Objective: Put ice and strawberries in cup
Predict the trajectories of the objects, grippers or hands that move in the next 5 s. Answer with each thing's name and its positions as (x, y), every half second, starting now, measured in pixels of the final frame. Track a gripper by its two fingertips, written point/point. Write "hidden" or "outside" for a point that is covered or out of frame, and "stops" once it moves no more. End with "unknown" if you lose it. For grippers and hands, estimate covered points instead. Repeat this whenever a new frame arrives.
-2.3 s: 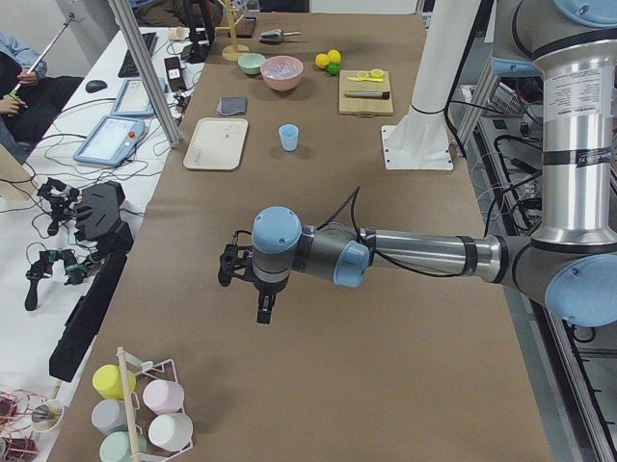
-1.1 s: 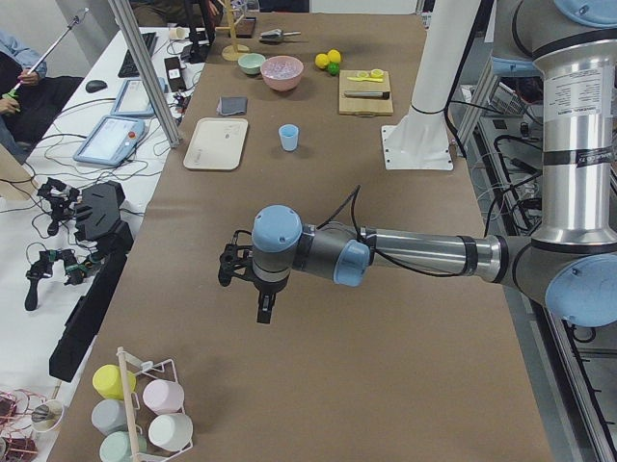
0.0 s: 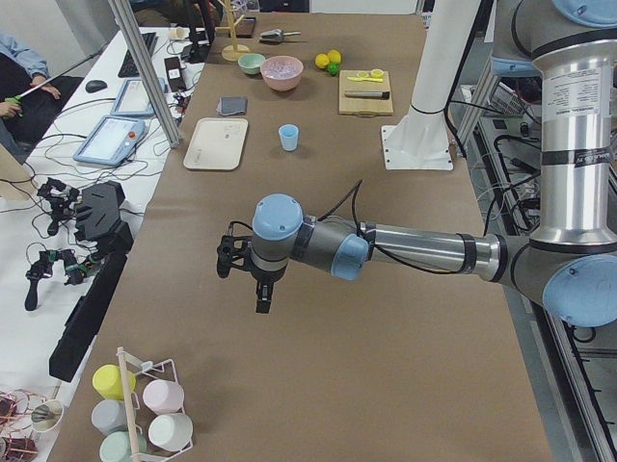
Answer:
right gripper: outside outside (282, 60)/(285, 57) (284, 64)/(286, 61) (285, 69)/(288, 65) (286, 73)/(289, 70) (286, 74)/(289, 70) (286, 73)/(289, 70) (286, 72)/(288, 70) (283, 70)/(285, 68) (276, 68)/(277, 66)

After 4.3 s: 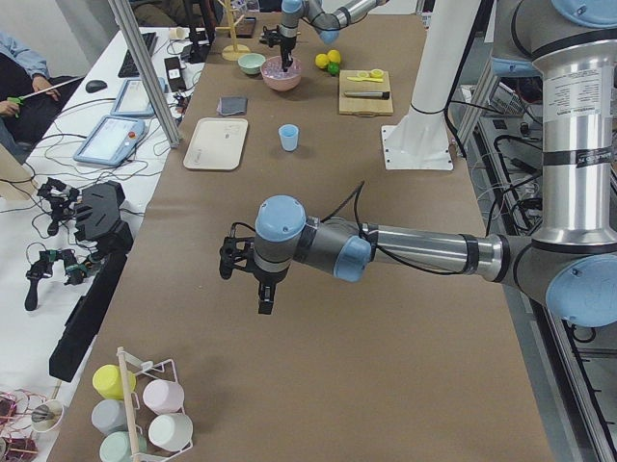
clear ice cube: (286, 70) (279, 68) (271, 65) (267, 70) (271, 92) (279, 110) (286, 128) hidden hidden hidden hidden
right gripper: (285, 71)/(287, 69) (278, 69)/(280, 66) (271, 66)/(272, 64) (267, 71)/(268, 68) (270, 93)/(271, 90) (278, 111)/(279, 108) (285, 129)/(286, 126) (288, 132)/(289, 128) (277, 119)/(279, 115) (259, 90)/(261, 85) (264, 77)/(266, 72)

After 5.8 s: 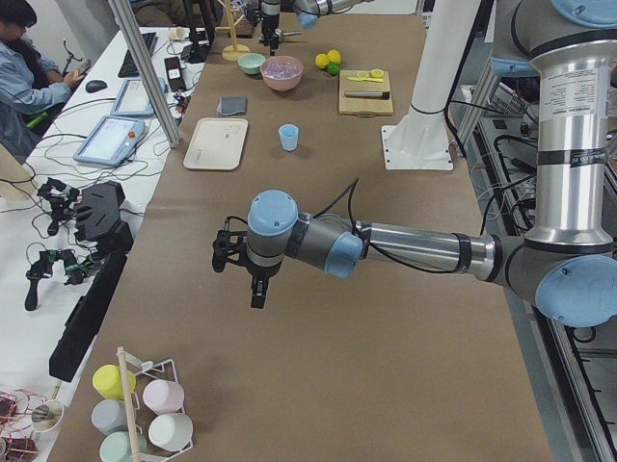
clear ice cube: (285, 75) (285, 75) (285, 75) (285, 75) (285, 75) (285, 75) (285, 75) (285, 75) (283, 74) (277, 72) (272, 69)
right gripper: (272, 55)/(276, 51) (279, 63)/(282, 60) (285, 72)/(288, 68) (286, 75)/(288, 70) (286, 77)/(288, 72) (286, 77)/(288, 73) (286, 78)/(287, 74) (285, 78)/(287, 74) (283, 76)/(285, 73) (277, 73)/(279, 70) (272, 70)/(274, 67)

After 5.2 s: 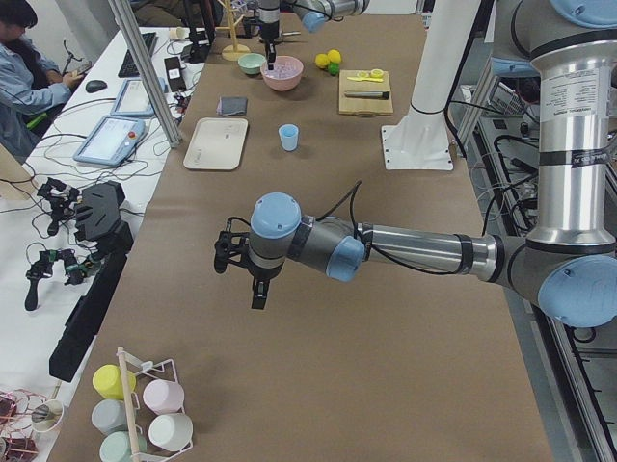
clear ice cube: (270, 68) (277, 89) (284, 110) hidden hidden hidden hidden hidden hidden hidden hidden
right gripper: (270, 69)/(272, 66) (278, 91)/(280, 88) (287, 113)/(288, 109) (290, 124)/(291, 120) (290, 127)/(292, 123) (290, 129)/(292, 126) (285, 106)/(287, 102) (280, 77)/(281, 73) (283, 68)/(285, 64) (289, 70)/(291, 66) (292, 73)/(294, 69)

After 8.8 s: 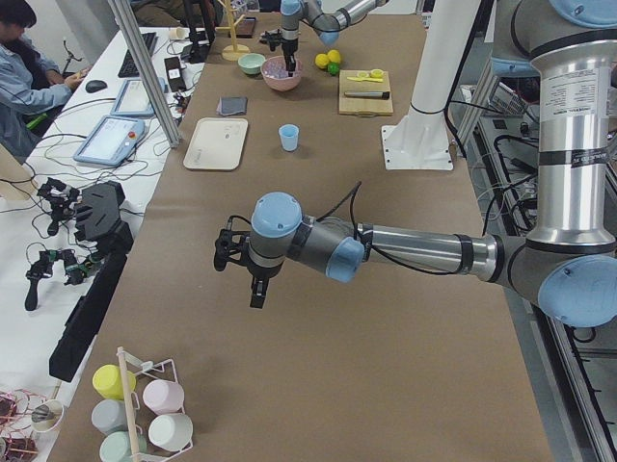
clear ice cube: (291, 74) (286, 70) (280, 65) (281, 77) (283, 93) (285, 106) (288, 116) (290, 127) hidden hidden hidden
right gripper: (290, 76)/(292, 73) (284, 71)/(286, 68) (278, 66)/(280, 63) (278, 79)/(280, 76) (280, 95)/(281, 91) (282, 109)/(283, 105) (285, 118)/(286, 114) (288, 128)/(290, 124) stops

